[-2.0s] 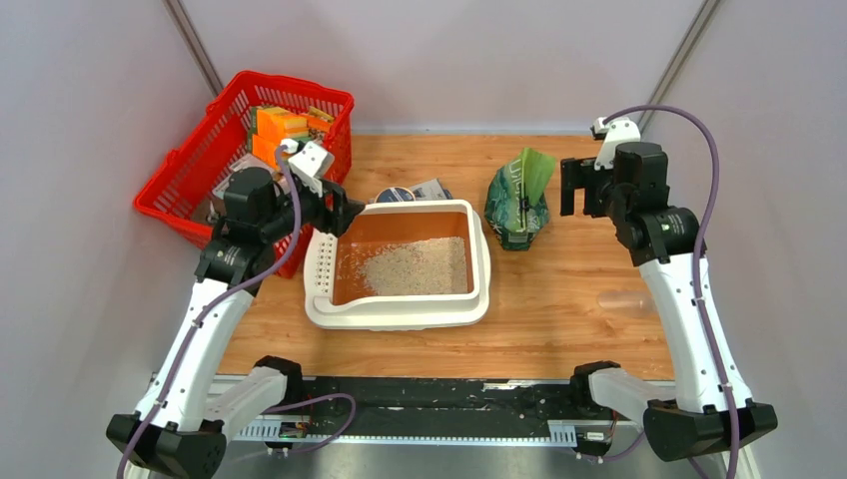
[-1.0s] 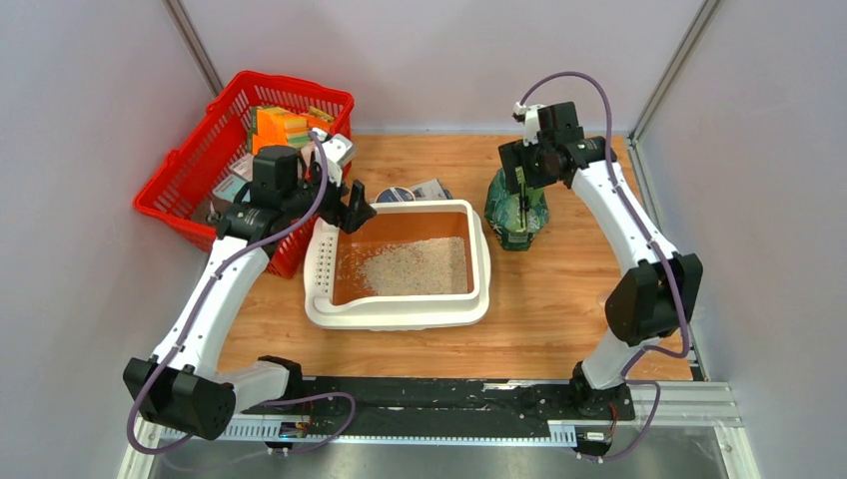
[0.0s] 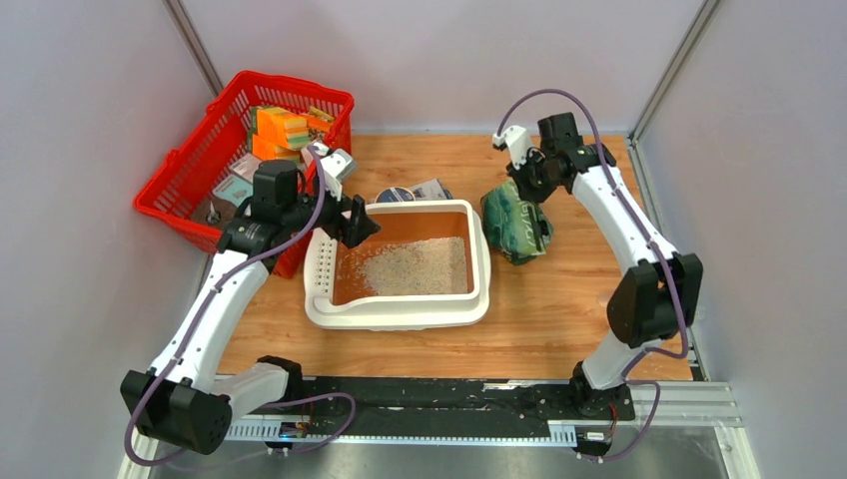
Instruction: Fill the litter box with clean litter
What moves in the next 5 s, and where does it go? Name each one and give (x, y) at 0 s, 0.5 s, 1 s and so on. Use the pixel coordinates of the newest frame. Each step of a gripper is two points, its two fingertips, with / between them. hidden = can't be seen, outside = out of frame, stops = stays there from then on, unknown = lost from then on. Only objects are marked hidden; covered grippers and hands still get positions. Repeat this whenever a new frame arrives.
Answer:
green litter bag: (516, 221) (536, 260) stops
black bag clip: (537, 226) (567, 239) (568, 246) (568, 246) (568, 246) (568, 246) (568, 246) (573, 229) hidden (536, 364) (536, 364)
robot's left gripper: (357, 206)/(380, 226) (371, 211)/(390, 235) (447, 195)/(457, 230) (532, 220)/(534, 252) (525, 238)/(525, 238) (523, 237)/(523, 237) (523, 236)/(523, 236) (514, 205)/(519, 218) (471, 170)/(478, 185) (459, 180)/(473, 204) (465, 183)/(479, 205)
robot's right gripper: (523, 197)/(523, 197) (534, 237)/(534, 236) (541, 213)/(565, 185) (588, 248)/(614, 222) (580, 253)/(591, 221) (571, 256)/(574, 241) (571, 253)/(572, 245) (582, 227)/(584, 218) (539, 320)/(539, 312) (545, 359)/(543, 348) (539, 300)/(542, 274)

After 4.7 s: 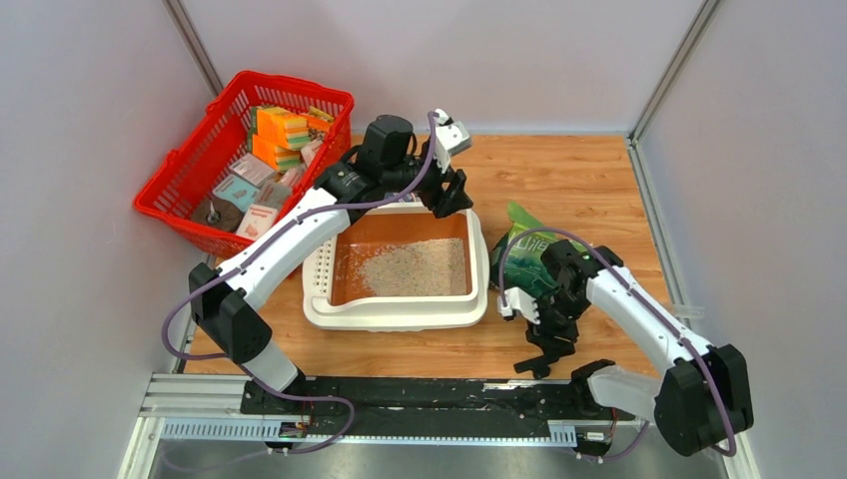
green litter bag: (537, 259) (537, 259) (538, 257) (540, 250) (541, 243) (541, 240) (543, 220) (541, 204) stops
robot's left gripper: (459, 181)/(473, 204) (481, 184)/(496, 200) (499, 198)/(518, 201) (525, 207)/(525, 207) (527, 188)/(527, 188) (524, 189)/(524, 189) (528, 161)/(528, 161) (518, 157)/(518, 157) stops
robot's right gripper: (548, 360)/(545, 342) (544, 249)/(569, 218) (570, 222)/(596, 227) (558, 238)/(578, 249) (560, 224)/(576, 224) (542, 219)/(548, 211) (551, 196)/(552, 195) (542, 185)/(547, 182) (570, 158)/(605, 155) (576, 192)/(612, 194) (571, 195)/(610, 204)

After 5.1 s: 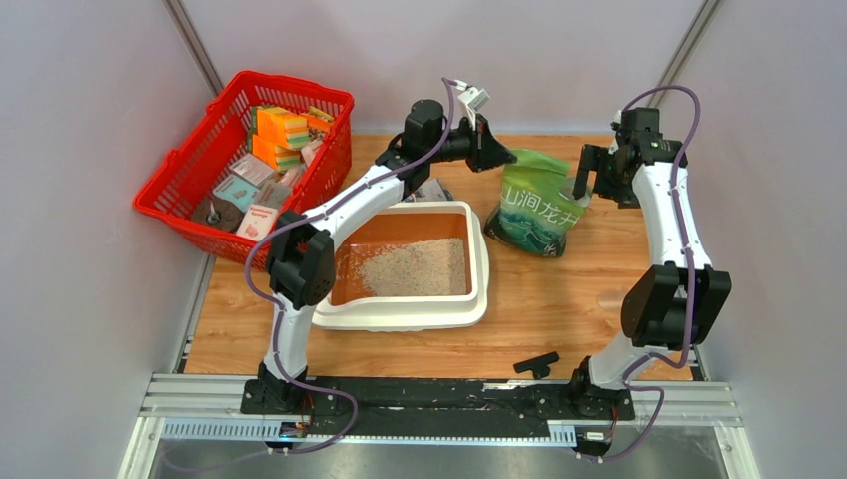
green litter bag: (537, 205) (536, 206) (534, 206) (526, 203) (518, 192) stops
clear plastic scoop: (642, 304) (642, 304) (642, 304) (642, 304) (642, 304) (642, 304) (642, 304) (642, 304) (642, 304) (642, 304) (588, 261)
robot's left gripper: (515, 156)/(515, 156) (515, 158)/(515, 158) (511, 159)/(511, 159) (499, 156)/(499, 156) (491, 147)/(491, 147) (491, 147)/(491, 147) (492, 138)/(494, 140) (478, 117)/(489, 131) (460, 148)/(469, 167) (454, 159)/(463, 178) (446, 167)/(453, 188)
robot's right gripper: (580, 197)/(620, 206) (579, 206)/(616, 215) (580, 203)/(589, 205) (578, 201)/(578, 201) (554, 171)/(555, 171) (565, 175)/(595, 168) (586, 173)/(626, 163) (618, 302)/(645, 278) (654, 322)/(670, 294) (657, 324)/(665, 303) (650, 289)/(654, 282)

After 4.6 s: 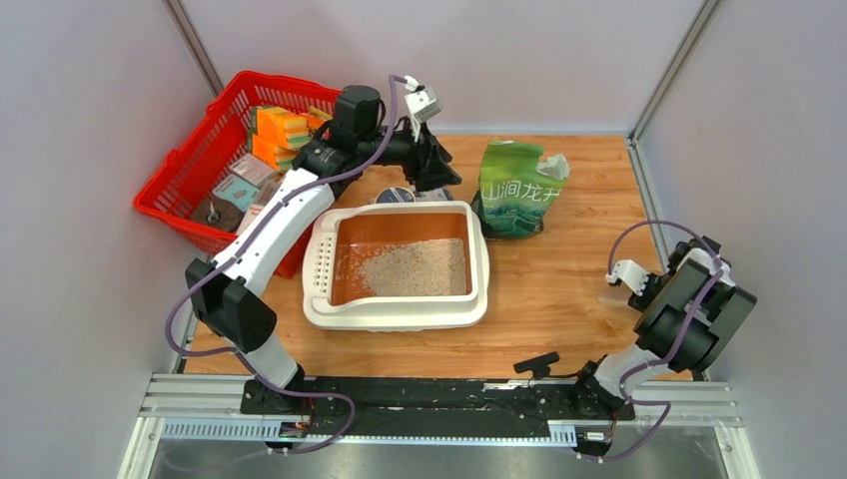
clear plastic scoop: (642, 304) (568, 245) (493, 185) (470, 175) (471, 193) (463, 201) (455, 205) (457, 198) (459, 175) (468, 168) (467, 169)
robot's left gripper: (452, 160)/(461, 179) (440, 168)/(446, 192) (405, 140)/(413, 181) (427, 153)/(423, 173) (437, 158)/(432, 173) (428, 170)/(423, 187) (440, 192)/(439, 193) (422, 171)/(422, 171) (433, 179)/(433, 179) (443, 175)/(443, 175) (448, 173)/(448, 173)
robot's right gripper: (658, 322)/(662, 310) (653, 242)/(660, 235) (496, 190)/(498, 183) (476, 194)/(476, 186) (478, 215)/(478, 208) (472, 218)/(473, 210) (471, 221)/(472, 213) (520, 174)/(541, 141) (507, 170)/(524, 156) (505, 156)/(516, 156) (500, 150)/(509, 155)

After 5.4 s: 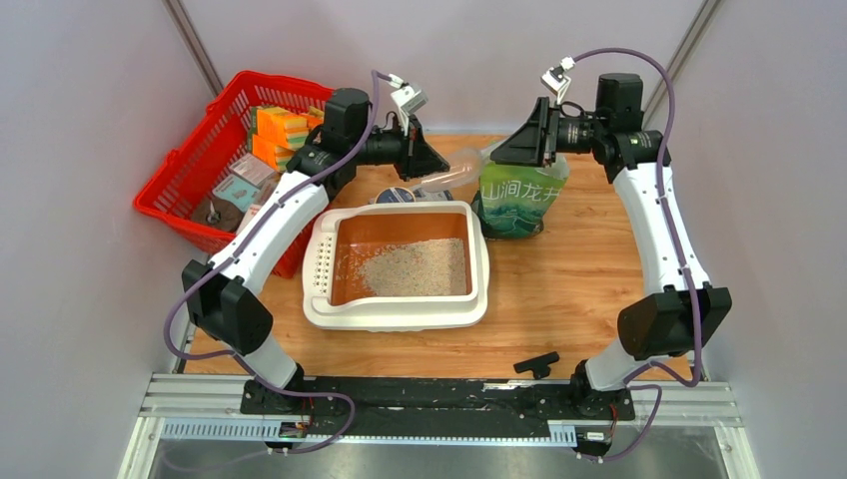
clear plastic scoop: (467, 165) (468, 163) (471, 160) (474, 160) (488, 152) (561, 109) (579, 127) (577, 146) (575, 162) (567, 163) (566, 175)
robot's left gripper: (449, 166)/(449, 166) (449, 165)/(449, 165) (452, 163)/(452, 163) (457, 163)/(457, 163) (460, 162)/(461, 164) (461, 130)/(470, 144) (493, 155)/(501, 170) (502, 161)/(502, 161) (504, 161)/(504, 161) stops
robot's right gripper: (492, 155)/(497, 158) (496, 153)/(500, 156) (496, 145)/(500, 148) (497, 141)/(501, 144) (499, 141)/(501, 143) (592, 93)/(597, 94) (601, 113)/(608, 113) (588, 136)/(595, 135) (588, 148)/(595, 146) (573, 142)/(580, 139) (570, 166)/(578, 164)

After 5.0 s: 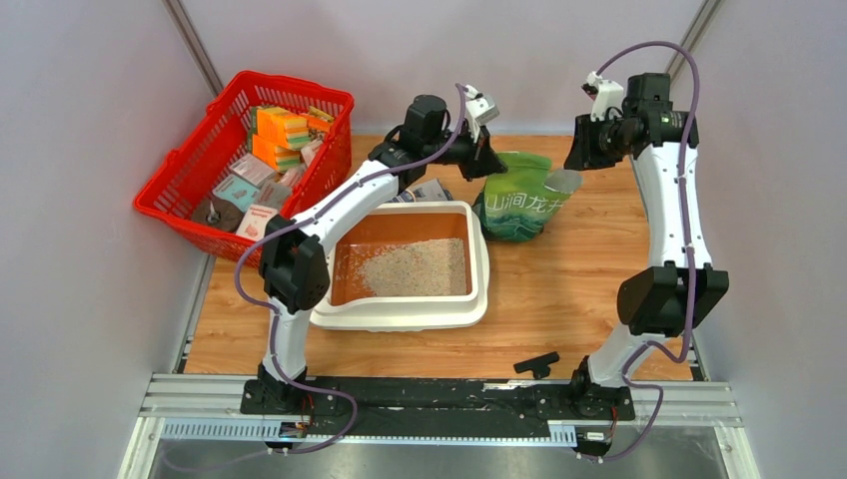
clear plastic scoop: (566, 176) hidden hidden hidden (552, 183) (562, 181) (572, 182) (580, 178) (578, 177) (560, 183) (542, 190)
robot's left gripper: (507, 168)/(507, 168) (510, 169)/(510, 169) (509, 170)/(509, 170) (512, 176)/(512, 176) (505, 169)/(505, 169) (500, 166)/(500, 166) (499, 166)/(499, 166) (497, 163)/(497, 163) (497, 158)/(497, 158) (494, 152)/(495, 154) (485, 139)/(490, 147)
robot's right gripper: (569, 166)/(577, 165) (555, 179)/(563, 180) (540, 188)/(548, 188) (539, 190)/(543, 194) (565, 173)/(566, 179) (585, 171)/(584, 177) (602, 171)/(601, 178) (613, 168)/(612, 175) (618, 167)/(616, 173) (612, 170)/(610, 177) (591, 172)/(590, 178)

